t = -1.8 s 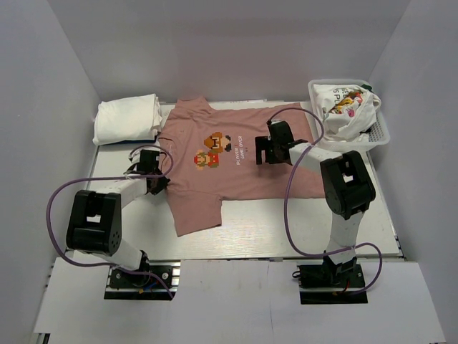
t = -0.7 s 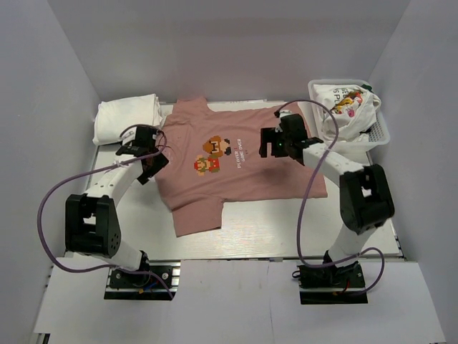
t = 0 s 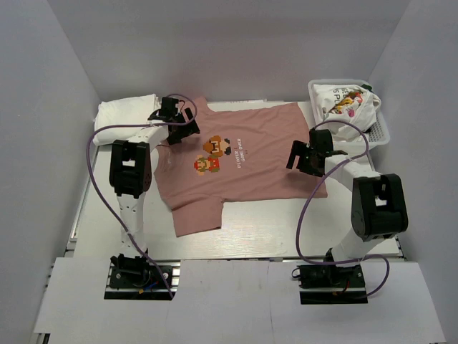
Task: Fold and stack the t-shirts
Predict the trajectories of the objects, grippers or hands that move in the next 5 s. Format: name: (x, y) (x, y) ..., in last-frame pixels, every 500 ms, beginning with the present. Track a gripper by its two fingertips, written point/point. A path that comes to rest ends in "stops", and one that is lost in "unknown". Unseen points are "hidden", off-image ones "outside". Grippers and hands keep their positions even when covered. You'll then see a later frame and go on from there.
pink pixel-print t-shirt: (234, 159) (234, 158) (234, 158) (234, 158) (234, 158) (234, 158) (235, 160) (235, 167) (237, 161) (236, 151) (235, 146)
robot's left gripper: (181, 141)/(198, 133) (187, 128)/(204, 123) (173, 155)/(192, 148) (171, 231)/(189, 220) (183, 227)/(183, 227) (182, 225)/(182, 225) (181, 226)/(181, 226) (182, 239)/(182, 239) (191, 182)/(191, 182) (190, 147)/(190, 147) (185, 136)/(186, 135)
robot's right gripper: (288, 166)/(307, 172) (295, 166)/(316, 173) (297, 169)/(315, 178) (306, 166)/(324, 178) (312, 166)/(330, 180) (310, 184)/(328, 197) (318, 194)/(319, 195) (319, 207)/(319, 207) (319, 188)/(319, 188) (317, 162)/(317, 162) (314, 152)/(316, 154)

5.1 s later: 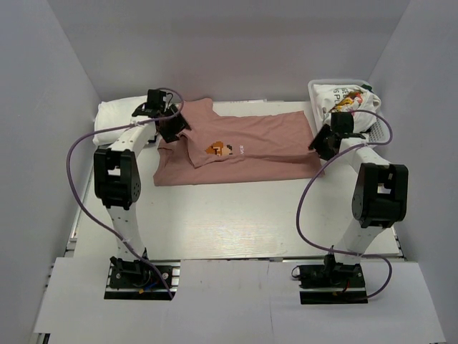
pink pixel-print t-shirt: (235, 146) (235, 146) (235, 146) (235, 146) (234, 149) (228, 178) stops
robot's left gripper: (179, 138)/(190, 129) (174, 160)/(190, 147) (175, 174)/(191, 161) (174, 173)/(191, 161) (173, 176)/(190, 164) (163, 212)/(180, 197) (174, 207)/(193, 196) (188, 200)/(193, 197) (191, 190)/(191, 190) (198, 168)/(201, 167) (194, 151)/(211, 152)
robot's right gripper: (310, 149)/(320, 156) (287, 149)/(305, 157) (285, 149)/(304, 154) (287, 135)/(306, 139) (285, 165)/(303, 169) (283, 194)/(301, 199) (279, 185)/(297, 189) (279, 187)/(298, 192) (280, 186)/(299, 190) (281, 187)/(300, 191) (280, 177)/(299, 182)

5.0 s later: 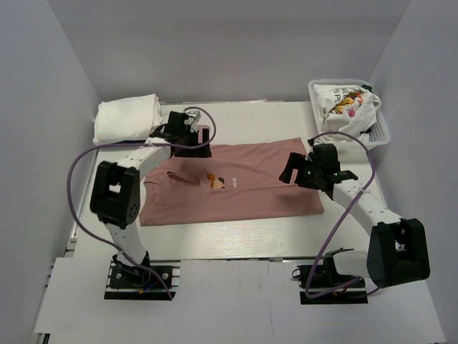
pink pixel-print t-shirt: (228, 180) (228, 180) (228, 180) (228, 180) (228, 180) (228, 180) (228, 180) (228, 179) (230, 181) (231, 185) (231, 189)
robot's left gripper: (192, 154)/(210, 155) (189, 183)/(208, 181) (196, 164)/(214, 162) (180, 113)/(201, 110) (169, 122)/(188, 118) (181, 121)/(181, 120) (181, 121)/(181, 121) (181, 124)/(181, 124) (172, 136)/(172, 136) (160, 166)/(160, 166) (156, 197)/(156, 197)
robot's right gripper: (280, 177)/(299, 182) (280, 179)/(299, 183) (280, 177)/(299, 181) (286, 145)/(307, 150) (284, 133)/(305, 138) (288, 132)/(308, 138) (283, 134)/(302, 140) (295, 140)/(295, 140) (298, 146)/(298, 146) (306, 150)/(306, 150) (308, 164)/(308, 164)

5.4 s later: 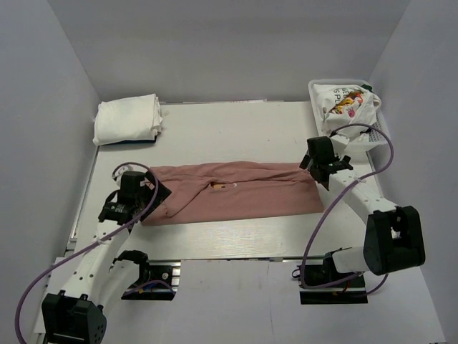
pink pixel-print t-shirt: (231, 193) (231, 193) (227, 191) (238, 177) (243, 172) (240, 174) (238, 174) (238, 174) (238, 174) (238, 172) (237, 167)
robot's left gripper: (152, 208)/(169, 192) (168, 184)/(186, 172) (168, 173)/(186, 162) (183, 140)/(200, 133) (234, 113)/(247, 111) (237, 108)/(251, 103) (237, 95)/(251, 90) (200, 116)/(216, 116) (206, 236)/(224, 231) (217, 241)/(218, 241) (218, 224)/(218, 224)
robot's right gripper: (310, 164)/(331, 174) (266, 166)/(285, 166) (288, 186)/(310, 190) (288, 175)/(310, 177) (247, 202)/(262, 195) (244, 244)/(257, 233) (248, 224)/(263, 211) (264, 239)/(283, 232) (259, 243)/(276, 237) (264, 240)/(266, 240) (264, 223)/(264, 223)

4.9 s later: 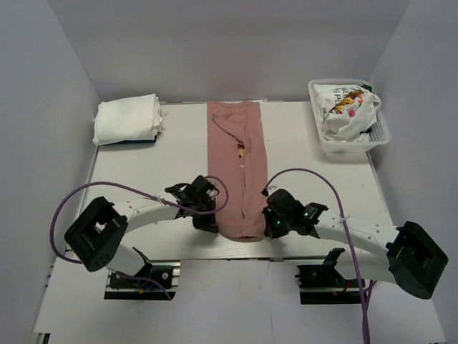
pink pixel-print t-shirt: (238, 171) (236, 153) (237, 147) (237, 145) (237, 145) (237, 145) (236, 149) (234, 164) (232, 166) (229, 160) (228, 155)
robot's left gripper: (217, 231)/(217, 231) (222, 181)/(222, 181) (219, 157)/(219, 157) (207, 150)/(226, 144) (194, 162)/(214, 156) (206, 183)/(219, 179) (212, 184)/(212, 184) (211, 192)/(211, 192) (205, 173)/(205, 173) (198, 140)/(198, 140) (200, 130)/(200, 130)
robot's right gripper: (266, 233)/(266, 233) (261, 180)/(261, 180) (260, 152)/(260, 152) (254, 145)/(259, 145) (254, 152)/(275, 152) (259, 182)/(275, 184) (263, 184)/(263, 184) (267, 199)/(267, 199) (264, 177)/(264, 177) (263, 149)/(263, 149) (259, 138)/(259, 138)

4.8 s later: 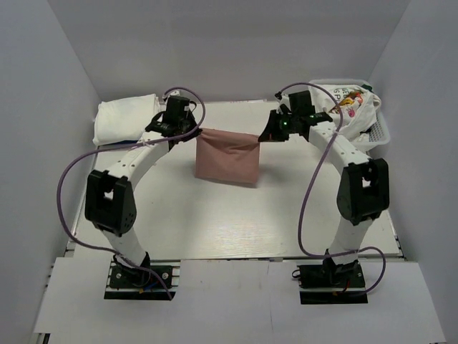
pink pixel-print t-shirt: (228, 157) (229, 154) (228, 153) (228, 153) (228, 153) (228, 152) (228, 152) (230, 152) (215, 147) (183, 128) (162, 116)
robot's left gripper: (198, 131)/(198, 131) (204, 128)/(204, 128) (191, 122)/(209, 115) (207, 137)/(223, 130) (205, 142)/(220, 134) (195, 139)/(213, 134) (198, 151)/(215, 149) (214, 150)/(214, 150) (198, 136)/(198, 136) (167, 106)/(167, 106) (147, 87)/(147, 87)
robot's right gripper: (260, 140)/(260, 140) (260, 134)/(260, 134) (251, 126)/(265, 130) (234, 155)/(242, 157) (235, 162)/(244, 165) (246, 154)/(258, 151) (251, 167)/(265, 164) (252, 167)/(266, 163) (255, 166)/(270, 162) stops

